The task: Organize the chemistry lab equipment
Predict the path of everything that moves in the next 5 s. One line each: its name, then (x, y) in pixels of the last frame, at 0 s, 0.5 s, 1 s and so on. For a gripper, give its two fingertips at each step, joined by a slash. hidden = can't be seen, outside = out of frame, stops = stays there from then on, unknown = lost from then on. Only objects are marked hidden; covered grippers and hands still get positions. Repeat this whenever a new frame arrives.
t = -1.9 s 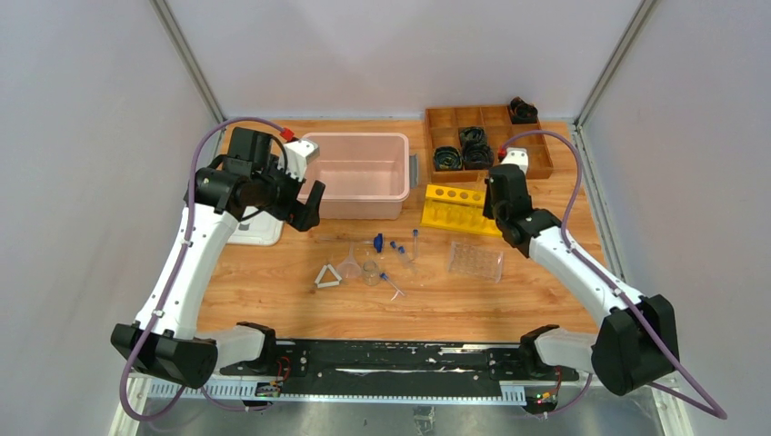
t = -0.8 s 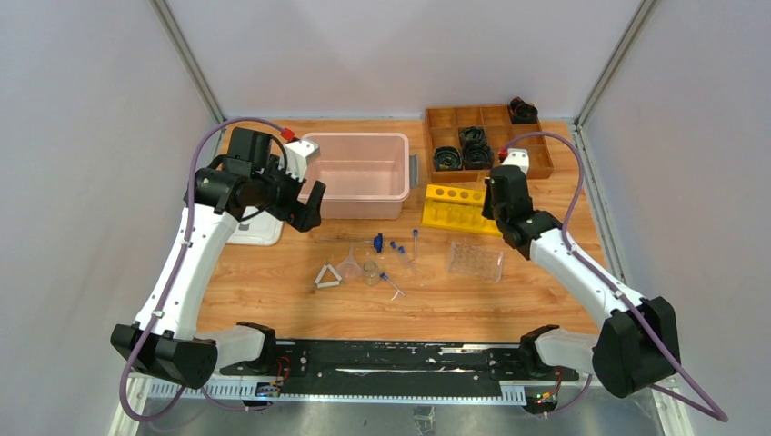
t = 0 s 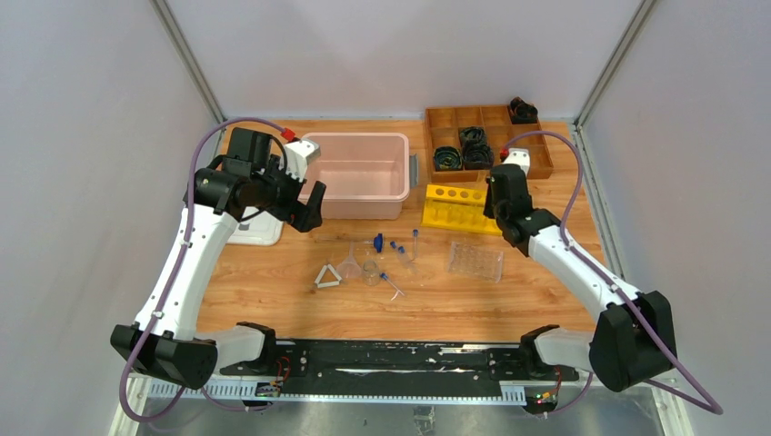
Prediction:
blue-capped test tube 1: (414, 245) (414, 245) (414, 245) (414, 245) (414, 245) (414, 245) (414, 245) (414, 245) hidden (371, 212) (332, 198)
robot's left gripper: (293, 202)/(322, 221) (293, 202)/(322, 221) (293, 202)/(322, 221) (294, 203)/(323, 221) (295, 203)/(323, 222) (293, 202)/(322, 222) (292, 202)/(322, 222) (293, 202)/(322, 222) (297, 203)/(324, 224) (308, 206)/(332, 228) (319, 206)/(337, 222)
robot's right gripper: (494, 199)/(497, 200) (493, 199)/(495, 199) (490, 202)/(493, 202) (488, 204)/(493, 205) (474, 201)/(485, 202) (416, 243)/(423, 242) (409, 236)/(422, 234) (416, 240)/(419, 240) (423, 228)/(423, 228) (355, 200)/(355, 200) (330, 195)/(330, 195)

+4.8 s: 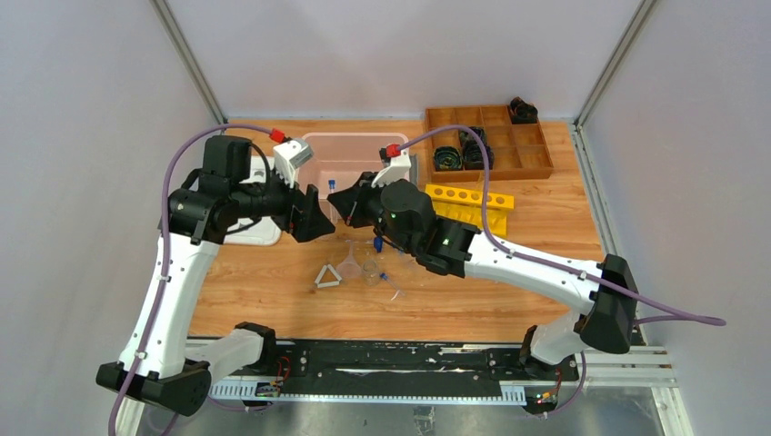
blue-capped test tube 1: (334, 199) (329, 198) (331, 199) (325, 209) (323, 213) hidden (458, 242) (457, 245) stops
robot's left gripper: (315, 207)/(335, 226) (326, 208)/(335, 216) (330, 212)/(331, 213) (326, 221)/(327, 222) (324, 222)/(325, 224) (311, 207)/(332, 236) (304, 204)/(328, 232) stops
robot's right gripper: (332, 195)/(332, 195) (326, 194)/(326, 194) (321, 195)/(334, 193) (321, 184)/(339, 181) (321, 203)/(327, 201) (353, 202)/(356, 201) (461, 221)/(464, 221) (459, 226)/(462, 225) (458, 228)/(461, 227) (454, 232)/(463, 231) (445, 217)/(459, 216)

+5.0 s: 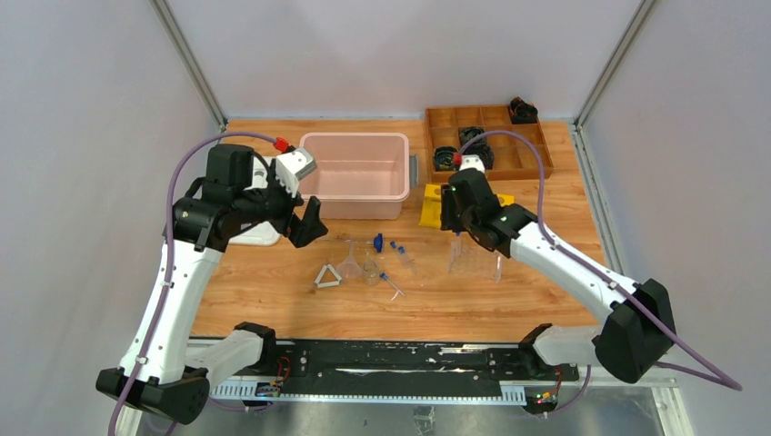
blue-capped test tube 2: (408, 259) (408, 259) (408, 259) (408, 259) (408, 259) (410, 259) (417, 262) (415, 244) (393, 218) (354, 220) (340, 211)
robot's left gripper: (304, 202)/(328, 229) (302, 202)/(327, 228) (302, 202)/(327, 228) (301, 202)/(326, 228) (300, 201)/(325, 228) (299, 201)/(325, 228) (300, 204)/(325, 230) (303, 207)/(328, 231) (311, 213)/(335, 232) (325, 217)/(344, 230) (338, 220)/(347, 225)
robot's right gripper: (442, 216)/(456, 215) (407, 247)/(415, 244) (401, 244)/(407, 242) (404, 247)/(414, 245) (403, 247)/(411, 245) (407, 253)/(413, 251) (416, 256)/(416, 256) (416, 231)/(416, 231) (393, 210)/(393, 210) (351, 212)/(351, 212) (338, 205)/(338, 205)

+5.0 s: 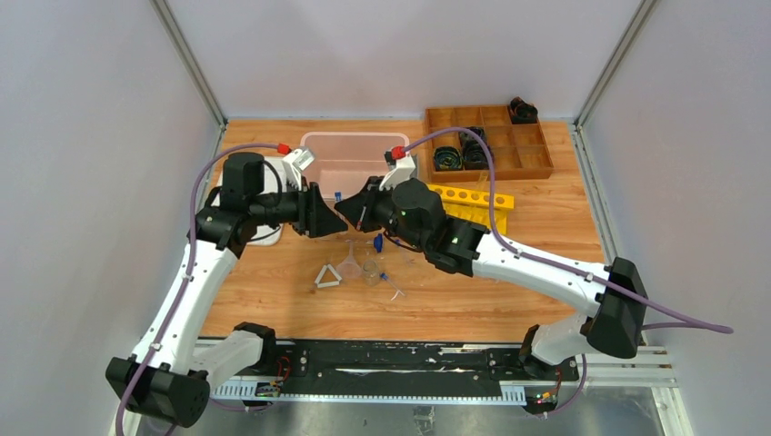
blue-capped test tube 2: (340, 211) (338, 212) (332, 224) (328, 223) (325, 223) hidden hidden (460, 255) stops
robot's left gripper: (339, 220)/(348, 225) (343, 225)/(344, 225) (332, 230)/(334, 233) (329, 236)/(330, 238) (327, 236)/(329, 238) (316, 212)/(336, 238) (313, 211)/(335, 235) stops
robot's right gripper: (338, 205)/(338, 205) (333, 204)/(342, 203) (332, 210)/(347, 206) (326, 217)/(338, 214) (327, 216)/(327, 216) (418, 218)/(419, 217) (462, 248)/(463, 248) (460, 240)/(461, 240) (459, 242)/(460, 242) (460, 245)/(460, 245) (454, 244)/(466, 243)

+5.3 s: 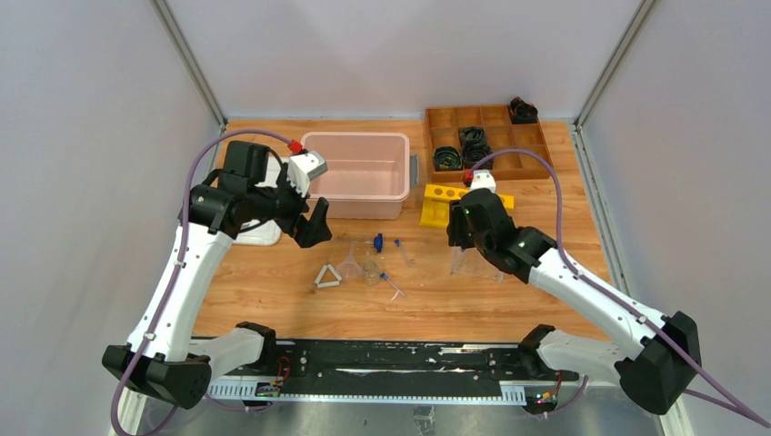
blue-capped test tube 3: (404, 252) (404, 252) (404, 252) hidden hidden hidden (401, 222) (363, 210) (345, 202) (342, 199) (339, 199)
robot's left gripper: (309, 210)/(332, 234) (308, 209)/(331, 234) (307, 208)/(330, 234) (306, 207)/(330, 233) (304, 204)/(328, 232) (303, 205)/(327, 232) (305, 204)/(328, 232) (319, 210)/(337, 233) (335, 208)/(345, 220) (345, 214)/(348, 218) (348, 219)/(349, 222)
robot's right gripper: (449, 229)/(463, 227) (403, 251)/(416, 248) (398, 249)/(409, 247) (399, 251)/(405, 250) (399, 258)/(409, 255) (402, 254)/(403, 254) (407, 233)/(407, 233) (360, 207)/(360, 207) (344, 206)/(344, 206) (340, 203)/(340, 203) (335, 203)/(335, 203)

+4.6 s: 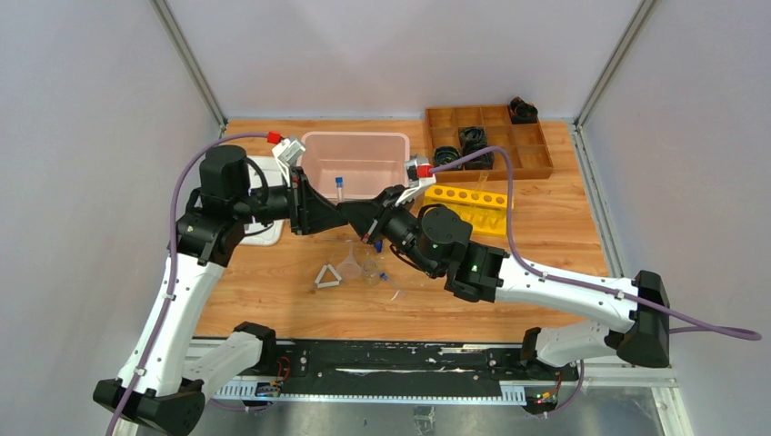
blue-capped test tube 3: (341, 199) (338, 200) (330, 208) (322, 215) (320, 217) (395, 214) hidden hidden hidden hidden hidden
robot's left gripper: (346, 215)/(348, 219) (347, 219)/(349, 222) (336, 225)/(338, 229) (326, 226)/(329, 231) (325, 227)/(328, 232) (313, 212)/(333, 244) (311, 211)/(333, 238) stops
robot's right gripper: (340, 204)/(340, 204) (336, 203)/(336, 203) (328, 186)/(349, 180) (321, 209)/(340, 202) (318, 205)/(324, 203) (384, 201)/(385, 200) (498, 229)/(500, 229) (494, 238)/(496, 239) (486, 236)/(488, 236) stops

